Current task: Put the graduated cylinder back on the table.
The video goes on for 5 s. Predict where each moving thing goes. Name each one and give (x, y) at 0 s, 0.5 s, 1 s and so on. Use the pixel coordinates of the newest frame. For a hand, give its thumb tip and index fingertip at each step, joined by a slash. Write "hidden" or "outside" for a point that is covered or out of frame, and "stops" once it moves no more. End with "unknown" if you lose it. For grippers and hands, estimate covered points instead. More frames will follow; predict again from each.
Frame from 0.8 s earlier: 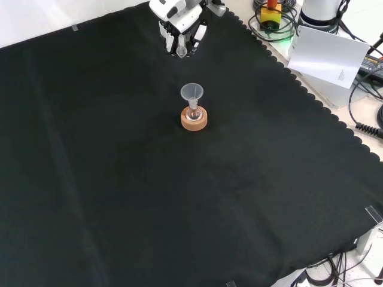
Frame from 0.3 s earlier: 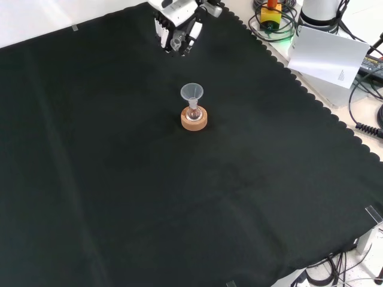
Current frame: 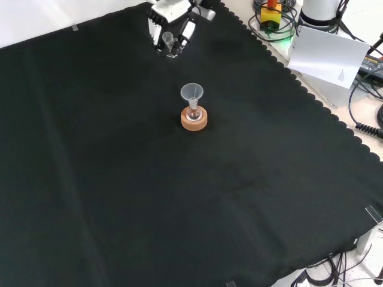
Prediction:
clear graduated cylinder: (170, 44) (155, 53) (141, 63) (135, 70) (137, 73) (139, 74) stops
five-fingered robot hand: (178, 51)/(159, 50) (160, 62)/(145, 60) (145, 71)/(132, 70) (138, 78)/(126, 78) (140, 81)/(127, 80) (141, 83)/(129, 82) (143, 85)/(131, 85) (145, 85)/(129, 86) (145, 82)/(124, 83) (142, 74)/(115, 72) (141, 62)/(113, 60)

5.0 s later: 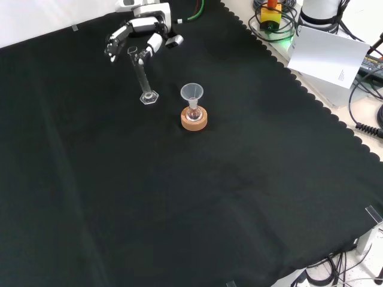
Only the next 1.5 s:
five-fingered robot hand: (141, 62)/(113, 60) (144, 48)/(110, 45) (147, 36)/(111, 31) (149, 28)/(112, 23)

